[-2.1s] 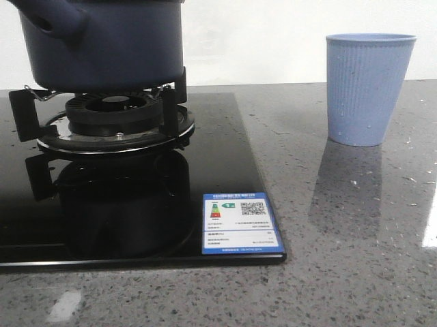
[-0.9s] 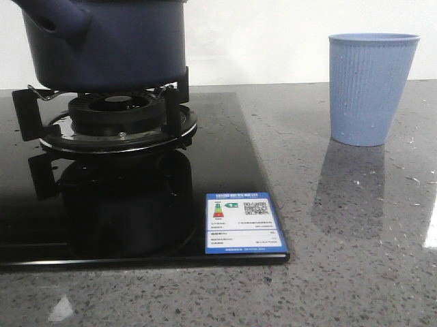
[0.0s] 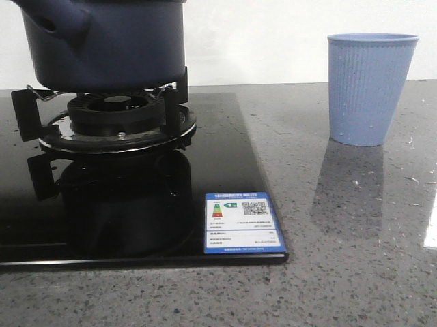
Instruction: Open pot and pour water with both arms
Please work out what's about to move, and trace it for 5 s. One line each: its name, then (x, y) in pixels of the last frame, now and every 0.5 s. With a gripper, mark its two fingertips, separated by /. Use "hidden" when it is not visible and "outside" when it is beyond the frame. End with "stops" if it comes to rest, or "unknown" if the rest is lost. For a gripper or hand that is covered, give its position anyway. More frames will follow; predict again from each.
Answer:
right gripper: outside outside outside outside outside outside outside (362, 30)/(410, 27) (361, 34)/(409, 33) (349, 47)/(398, 45) (336, 61)/(387, 58)

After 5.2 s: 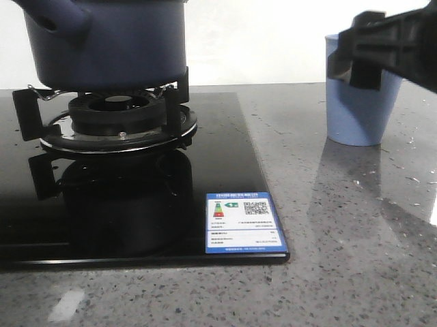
light blue ribbed cup: (364, 89) (356, 88) (343, 87) (341, 87) hidden hidden hidden hidden hidden hidden hidden
right gripper: (331, 66)/(382, 63) (326, 63)/(374, 63) (300, 54)/(355, 56) (295, 73)/(352, 69) outside outside outside outside outside outside outside

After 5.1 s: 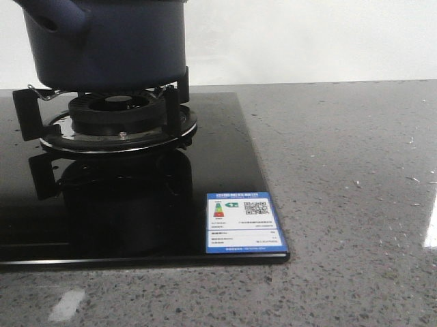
light blue ribbed cup: hidden hidden hidden hidden hidden hidden hidden (428, 19) (432, 36) (425, 66) (418, 81)
right gripper: outside outside outside outside outside outside outside outside (394, 24)/(436, 24) (382, 36)/(433, 39) (370, 47)/(427, 52)

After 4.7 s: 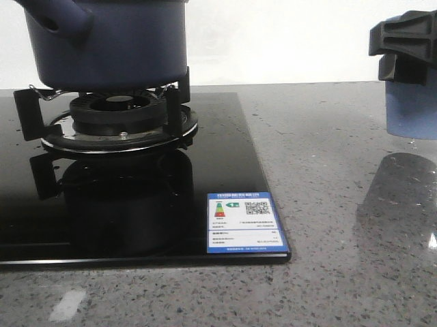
light blue ribbed cup: (421, 78) (416, 83) (419, 99) stops
right gripper: (374, 44)/(430, 49) (368, 49)/(426, 54) (378, 33)/(430, 17) outside outside outside outside outside outside outside outside

